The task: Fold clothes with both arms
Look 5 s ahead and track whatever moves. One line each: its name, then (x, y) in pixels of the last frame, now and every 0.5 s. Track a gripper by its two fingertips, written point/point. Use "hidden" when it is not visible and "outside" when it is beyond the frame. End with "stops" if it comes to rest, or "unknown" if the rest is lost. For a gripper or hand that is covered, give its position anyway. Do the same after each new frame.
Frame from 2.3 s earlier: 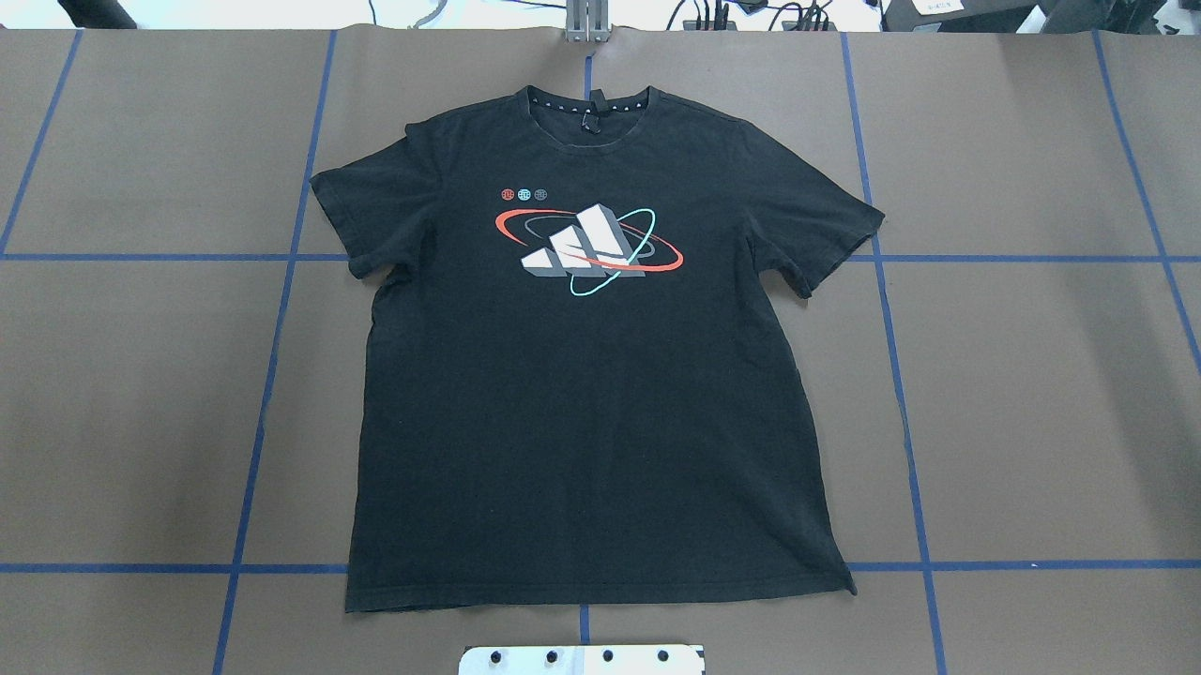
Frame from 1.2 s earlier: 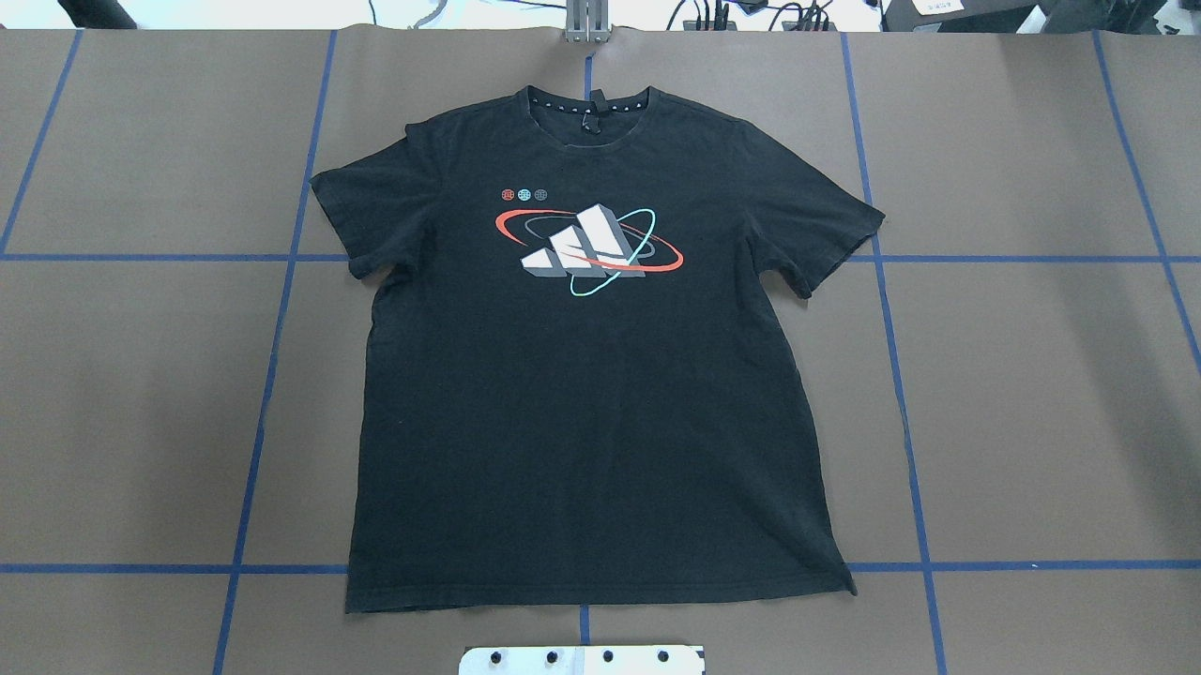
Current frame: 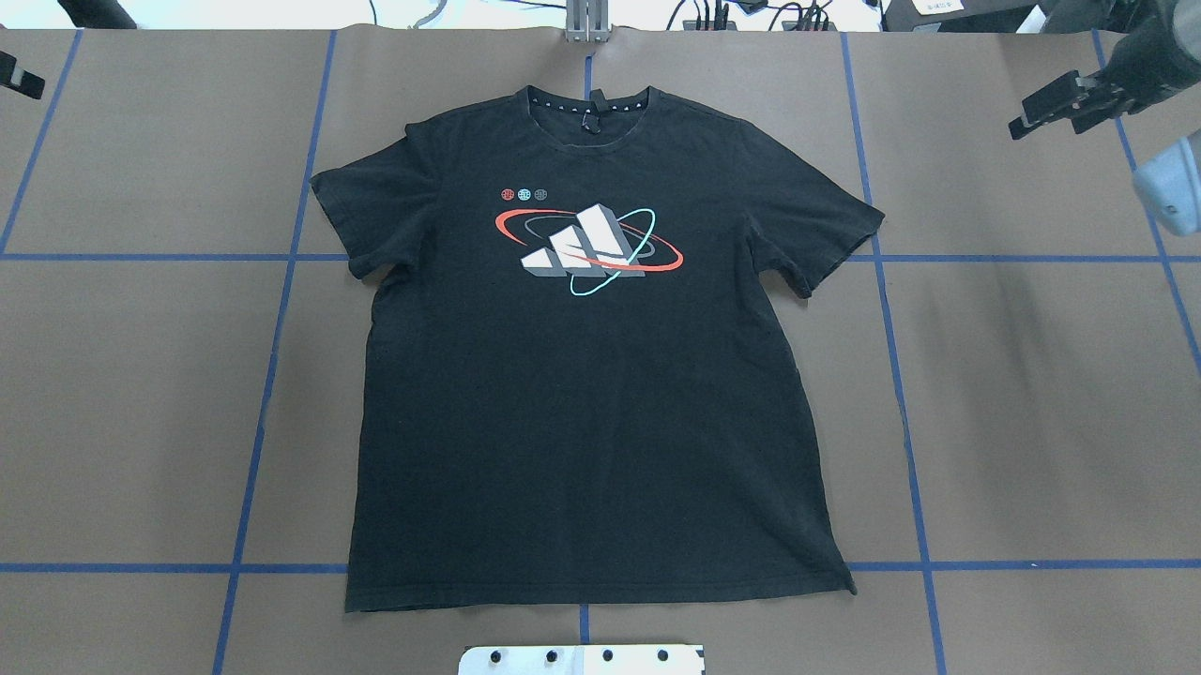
robot's left gripper: (4, 75)/(67, 92) (34, 78)/(93, 90) (48, 84)/(107, 94) stops
robot's right gripper: (967, 137)/(1024, 131) (892, 168)/(947, 155) (852, 194)/(901, 181) (849, 208)/(896, 195) (846, 222)/(887, 211) (855, 221)/(872, 218) (857, 212)/(857, 212) (840, 186)/(840, 186) (721, 157)/(722, 157) (637, 154)/(637, 154) (623, 155)/(633, 154)

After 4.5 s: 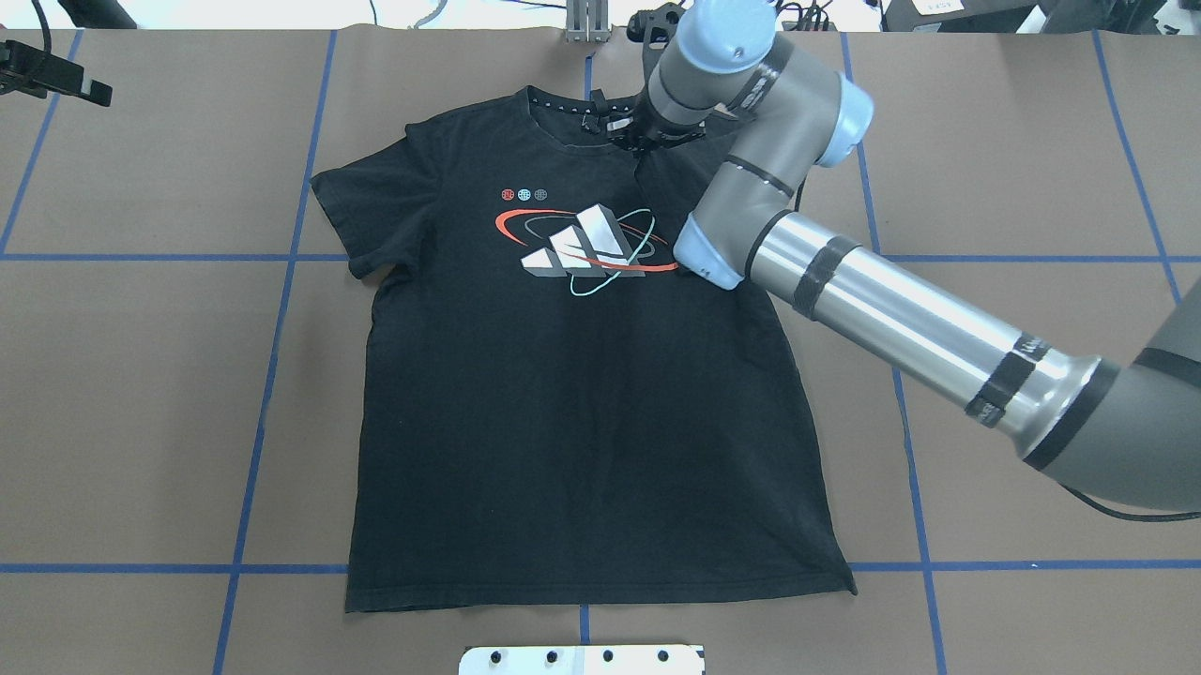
robot's left gripper: (47, 89)/(106, 97) (52, 89)/(111, 97) (148, 105)/(207, 108) (250, 133)/(304, 132) (283, 154)/(332, 154) (299, 169)/(337, 170) (305, 176)/(333, 177) (309, 180)/(334, 181) (319, 182)/(329, 183) (325, 175)/(326, 175) (354, 154)/(355, 154)
robot's right gripper: (638, 153)/(638, 153) (624, 155)/(633, 154) (613, 132)/(664, 137) (635, 132)/(698, 148) (668, 139)/(733, 157) (688, 152)/(753, 170) (692, 154)/(756, 172) stops

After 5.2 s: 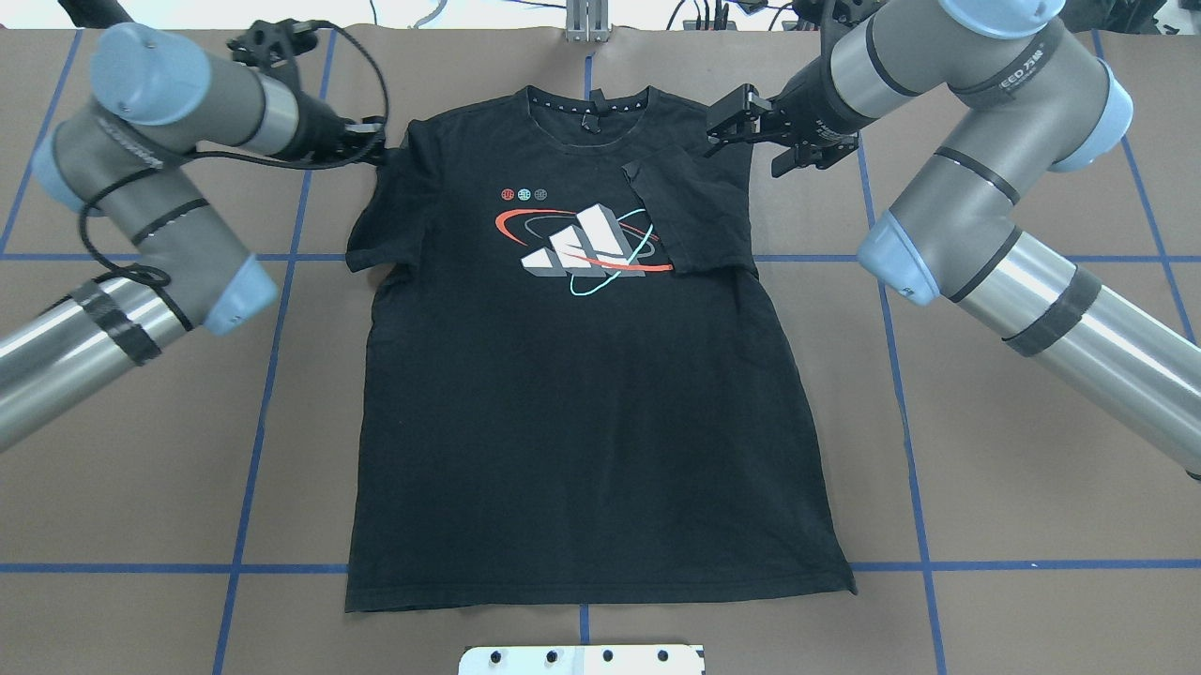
robot's left gripper: (395, 161)/(396, 161) (495, 160)/(496, 160) (518, 161)/(519, 161) (512, 162)/(543, 148) (456, 209)/(513, 183) (375, 283)/(431, 249) (310, 348)/(358, 313) (295, 360)/(342, 325) (286, 365)/(332, 330) stops
robot's right gripper: (710, 152)/(773, 171) (735, 151)/(797, 171) (739, 153)/(802, 173) (742, 156)/(804, 176) (754, 182)/(815, 206) (810, 278)/(872, 301) (825, 399)/(889, 417) (803, 529)/(870, 535) (798, 577)/(865, 579) (803, 583)/(856, 584) (805, 585)/(858, 586)

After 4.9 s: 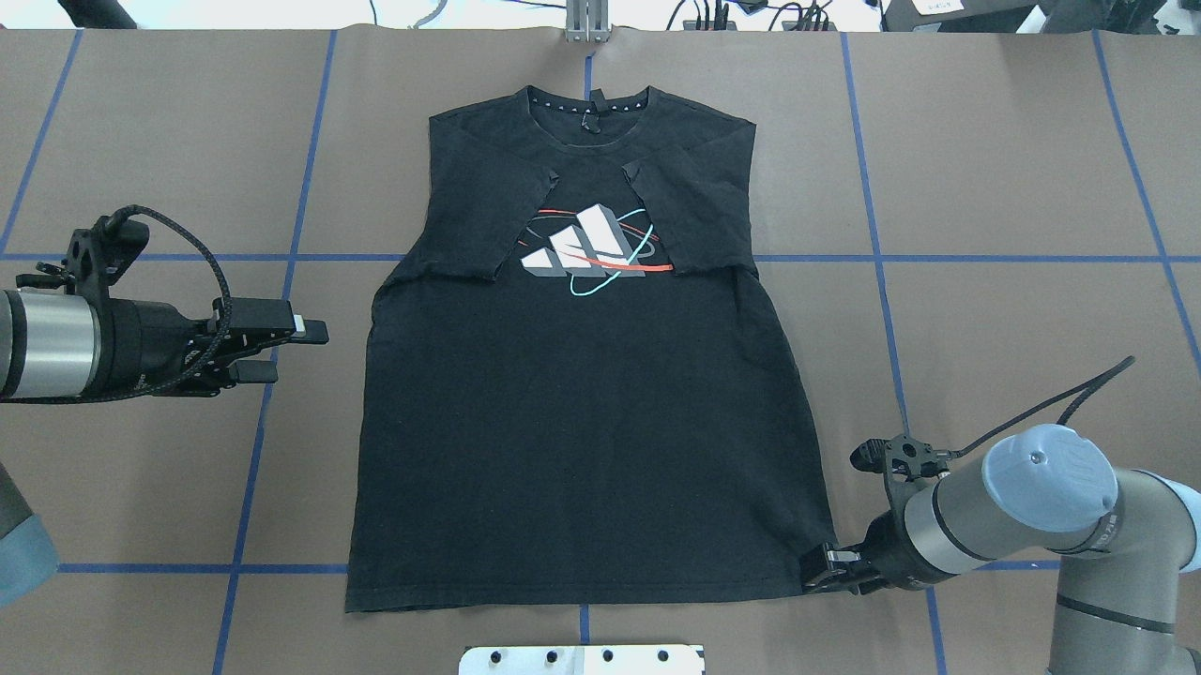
robot's left gripper: (279, 369)/(326, 334) (279, 369)/(326, 334) (279, 369)/(325, 334) (272, 395)/(320, 361) (304, 500)/(355, 464) (318, 581)/(372, 544) (318, 592)/(373, 557) (327, 596)/(380, 563) (348, 595)/(400, 564) (345, 598)/(398, 567) (344, 607)/(398, 576)
robot's right gripper: (805, 585)/(858, 586) (807, 586)/(859, 587) (819, 586)/(843, 587) (827, 583)/(829, 583) (826, 570)/(828, 570) (829, 564)/(831, 565) (829, 558)/(831, 558) stops

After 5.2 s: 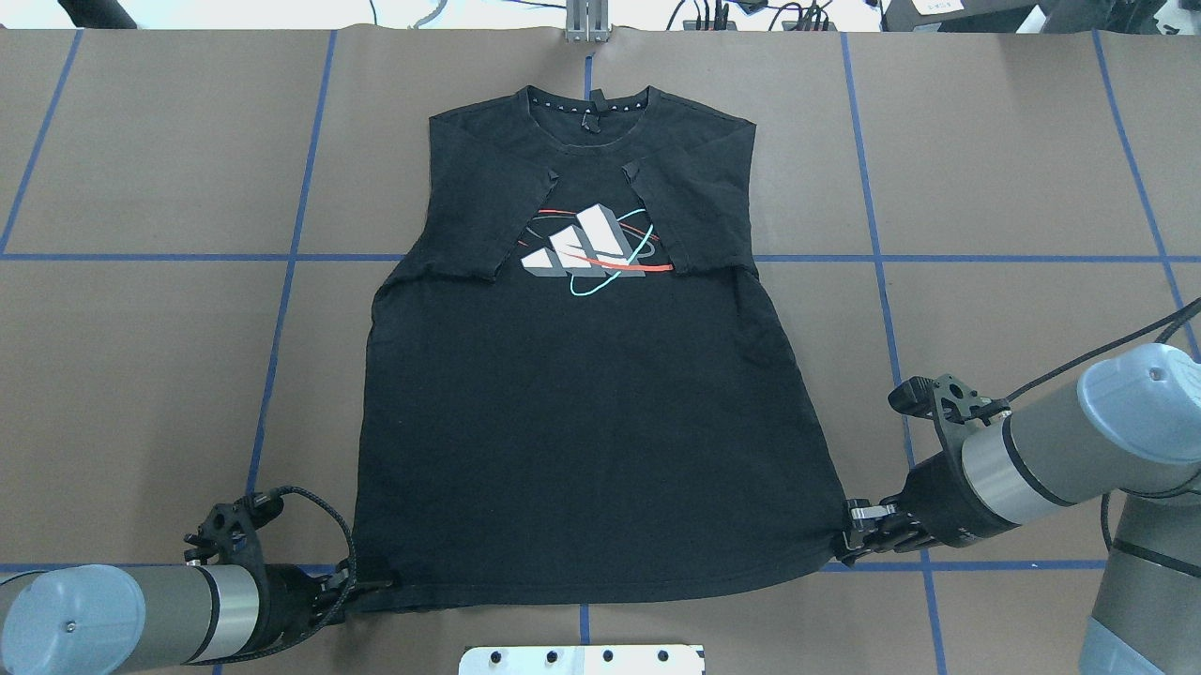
black printed T-shirt: (593, 364) (593, 364) (592, 364) (589, 383) (584, 428) (585, 465) (581, 443) (575, 393) (571, 349) (570, 337) (570, 331)
robot's left gripper: (345, 610)/(398, 580) (358, 608)/(394, 587) (377, 598)/(378, 597) (352, 608)/(354, 607) outside outside (317, 666)/(319, 665) (352, 483)/(354, 482) (315, 350)/(317, 348) (345, 273)/(347, 272) (356, 255)/(358, 254)
robot's right gripper: (837, 551)/(839, 552) (839, 550)/(841, 551) (838, 550)/(840, 550) (849, 553)/(851, 553) (897, 600)/(898, 600) (941, 668)/(943, 668) (904, 579)/(906, 580) (867, 427)/(869, 427) (833, 318)/(834, 319) (795, 252)/(797, 253) (778, 216)/(780, 217)

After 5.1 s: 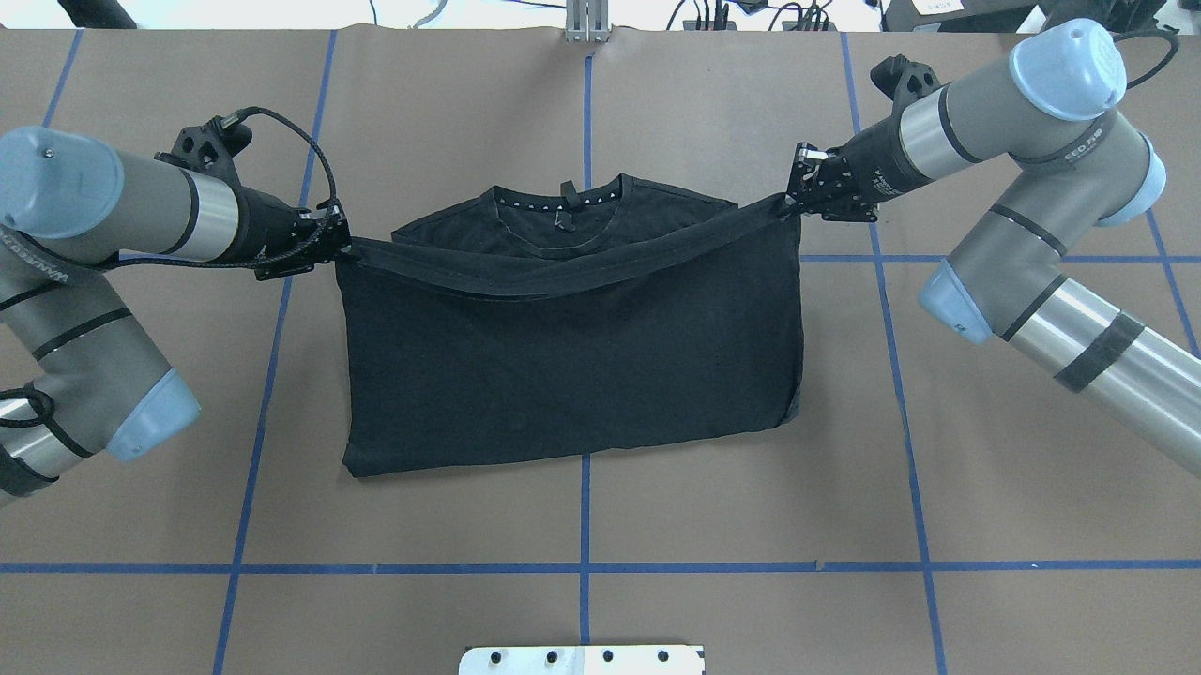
black printed T-shirt: (570, 330) (565, 320) (559, 308) stops
robot's left gripper: (355, 255)/(357, 254) (349, 236)/(350, 234) (346, 212)/(348, 211) (343, 216)/(345, 215) (347, 215)/(349, 214) (342, 215)/(358, 205) (313, 210)/(364, 174) (311, 191)/(363, 153) (315, 179)/(368, 138) (314, 178)/(367, 137) (307, 186)/(360, 146)
robot's right gripper: (778, 213)/(779, 214) (776, 203)/(777, 204) (775, 196)/(776, 197) (778, 187)/(779, 188) (768, 173)/(769, 174) (759, 165)/(776, 176) (743, 161)/(791, 195) (729, 252)/(781, 287) (741, 350)/(794, 383) (737, 382)/(781, 407) (747, 401)/(748, 402)

